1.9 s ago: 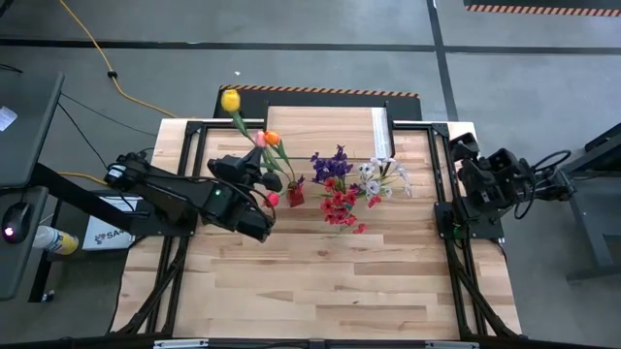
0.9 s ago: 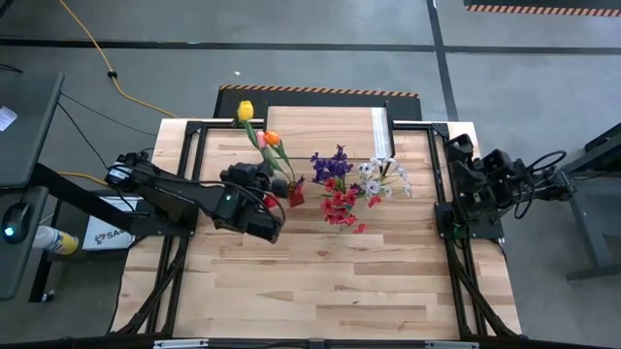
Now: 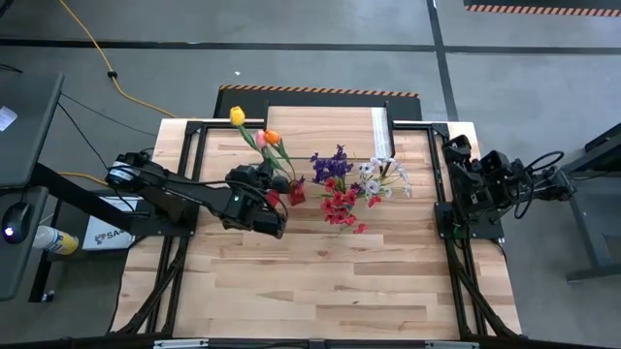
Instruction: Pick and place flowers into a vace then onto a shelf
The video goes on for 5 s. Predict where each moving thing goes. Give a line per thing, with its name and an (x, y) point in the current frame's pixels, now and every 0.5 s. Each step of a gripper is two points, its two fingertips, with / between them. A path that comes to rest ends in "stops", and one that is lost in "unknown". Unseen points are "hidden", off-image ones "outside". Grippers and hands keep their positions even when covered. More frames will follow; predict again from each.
yellow tulip: (255, 144) (256, 143) (253, 136) (250, 129) (266, 125) (281, 121) (293, 120) (293, 134) (291, 141) (295, 146) (301, 153)
robot's left gripper: (269, 159)/(269, 159) (272, 158)/(272, 158) (255, 144)/(255, 144) (255, 148)/(255, 148) (267, 155)/(267, 155) (285, 136)/(285, 136) (294, 136)/(294, 136) (294, 153)/(294, 153) (295, 156)/(295, 156) (300, 158)/(300, 158) (299, 162)/(301, 164)
robot's right gripper: (451, 165)/(446, 149) (446, 167)/(441, 151) (445, 166)/(440, 151) (441, 165)/(437, 150) (435, 168)/(431, 153) (421, 173)/(417, 160) (423, 171)/(419, 157) stops

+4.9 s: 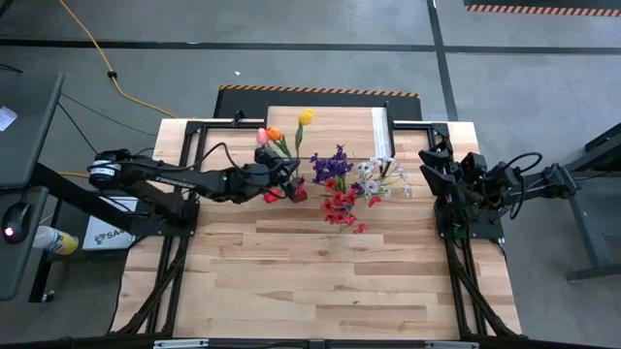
yellow tulip: (299, 150) (310, 162) stops
robot's left gripper: (300, 161)/(300, 162) (299, 166)/(304, 172) (299, 165)/(305, 172) (282, 137)/(288, 145) (247, 167)/(247, 178) (261, 231)/(264, 242) (270, 242)/(277, 250) (278, 246)/(286, 255) (275, 234)/(291, 252) (281, 214)/(298, 227) (277, 201)/(295, 209)

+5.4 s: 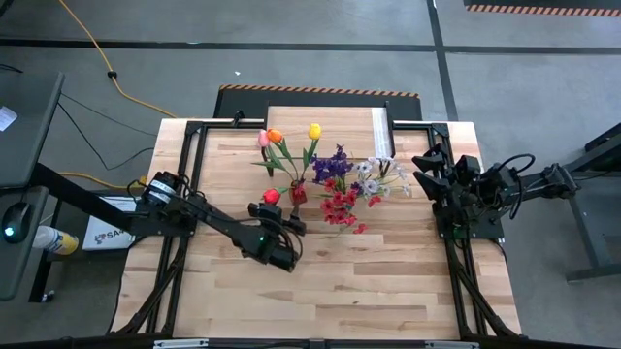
yellow tulip: (307, 159) (307, 159) (307, 159) (307, 159) (307, 159) (307, 159) (308, 159) (308, 160) (310, 160) (311, 161) (294, 138)
red glass vase with tulips: (298, 193) (298, 193) (298, 193) (298, 193) (298, 193) (298, 193) (298, 193) (298, 193) (297, 192) (297, 191) (284, 176)
robot's left gripper: (281, 195)/(299, 202) (283, 192)/(301, 199) (286, 189)/(304, 195) (289, 185)/(307, 191) (289, 179)/(307, 184) (292, 184)/(309, 190) (292, 183)/(309, 190) (290, 180)/(306, 185) (293, 180)/(302, 183) (295, 178)/(304, 181) (283, 162)/(293, 165)
robot's right gripper: (414, 173)/(412, 159) (413, 171)/(412, 157) (412, 171)/(410, 158) (410, 172)/(409, 158) (409, 172)/(408, 158) (408, 172)/(407, 159) (407, 173)/(406, 160) (403, 176)/(403, 163) (400, 179)/(400, 165) (401, 176)/(401, 163) (406, 172)/(405, 160)

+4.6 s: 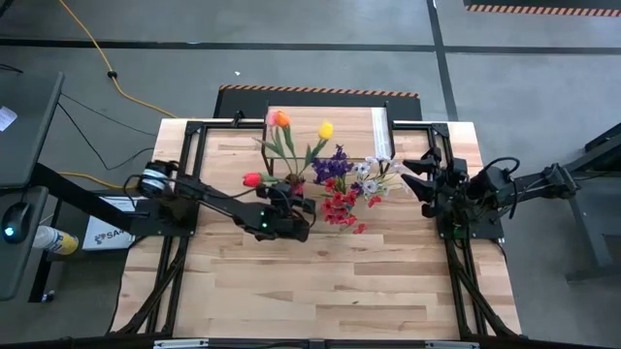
yellow tulip: (310, 157) (290, 134) (290, 100) (306, 82) (311, 90) stops
red glass vase with tulips: (295, 188) (281, 173) (279, 138) (295, 124) stops
robot's left gripper: (293, 176)/(302, 179) (279, 157)/(289, 160) (274, 121)/(285, 122) (290, 109)/(300, 111) (294, 113)/(304, 115) (291, 112)/(306, 116) (290, 112)/(306, 116) (289, 112)/(308, 116) (286, 110)/(307, 115) (278, 117)/(300, 121) (266, 135)/(290, 143)
robot's right gripper: (402, 175)/(402, 162) (406, 172)/(406, 159) (413, 161)/(414, 149) (412, 154)/(417, 143) stops

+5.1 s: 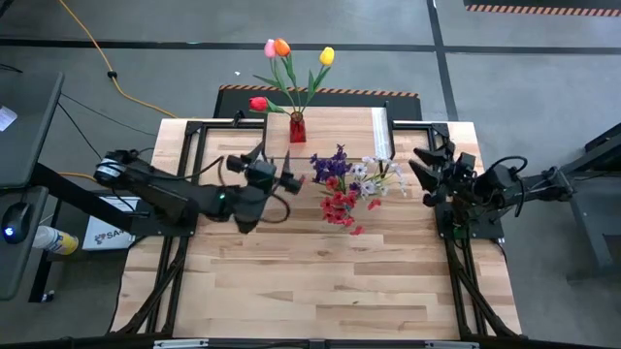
robot's left gripper: (265, 140)/(289, 149) (259, 166)/(282, 183) (257, 180)/(278, 200) stops
robot's right gripper: (410, 159)/(414, 148) (408, 217)/(399, 207) (408, 270)/(405, 261) (389, 236)/(391, 226) (381, 222)/(384, 213) (377, 217)/(381, 207) (375, 221)/(379, 208) (375, 221)/(377, 204) (356, 222)/(360, 201) (346, 213)/(354, 194) (341, 212)/(349, 194)

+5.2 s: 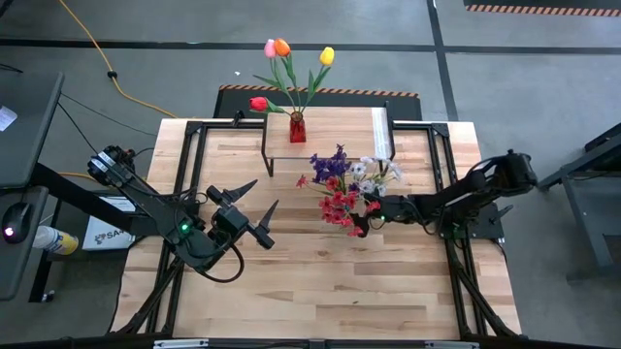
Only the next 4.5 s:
teal vase with mixed flowers: (350, 191) (347, 191) (345, 193) (341, 197) (342, 194) (343, 192) (343, 185) (353, 167) (365, 146) (377, 125)
robot's right gripper: (340, 212)/(348, 194) (334, 206)/(343, 187) (334, 209)/(342, 190) (332, 208)/(340, 190) (331, 205)/(340, 187) (332, 201)/(339, 188) (333, 197)/(337, 190) (337, 193)/(339, 186) (357, 162)/(362, 155) (366, 122)/(372, 116)

